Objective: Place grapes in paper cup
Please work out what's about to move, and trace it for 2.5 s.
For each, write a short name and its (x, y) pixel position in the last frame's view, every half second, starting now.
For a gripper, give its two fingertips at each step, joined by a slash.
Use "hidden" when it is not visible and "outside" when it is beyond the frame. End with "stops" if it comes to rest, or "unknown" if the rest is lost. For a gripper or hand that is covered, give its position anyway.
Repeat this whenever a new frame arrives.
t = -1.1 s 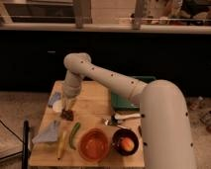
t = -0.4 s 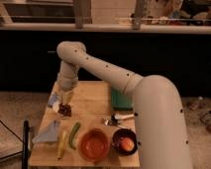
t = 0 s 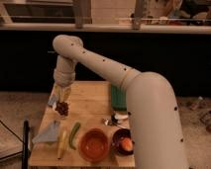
bunch of dark red grapes: (62, 108) (58, 104) (57, 100) (57, 98) (59, 99) (60, 101)
robot's right gripper: (62, 102)/(61, 101) (58, 97)/(56, 97) (55, 93)/(54, 93) (56, 91)/(55, 91) (58, 93)/(57, 93) (62, 97)/(57, 94)

